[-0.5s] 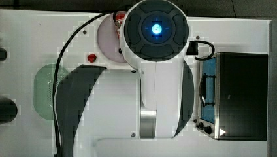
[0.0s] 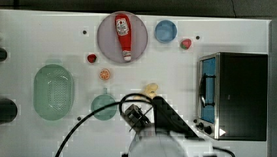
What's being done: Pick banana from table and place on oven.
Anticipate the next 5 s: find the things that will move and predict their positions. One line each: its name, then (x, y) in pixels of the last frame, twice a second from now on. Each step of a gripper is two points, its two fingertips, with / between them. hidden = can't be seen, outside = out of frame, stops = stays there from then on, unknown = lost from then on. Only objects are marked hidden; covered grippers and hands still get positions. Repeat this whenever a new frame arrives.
gripper: (161, 139)/(138, 114) (164, 120)/(143, 97) (156, 104)/(140, 87) (153, 99)/(139, 84) (153, 99)/(141, 86) (147, 101)/(137, 91) (148, 98)/(143, 92) (151, 91)/(145, 84) (155, 94)/(147, 85) (168, 83)/(160, 73) (207, 93)/(201, 85)

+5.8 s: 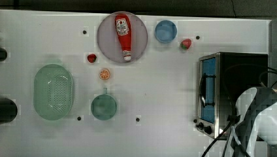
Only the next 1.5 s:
gripper: (261, 109)/(253, 101) (254, 108)/(237, 94) (264, 98)/(243, 82) (257, 104)/(231, 83)

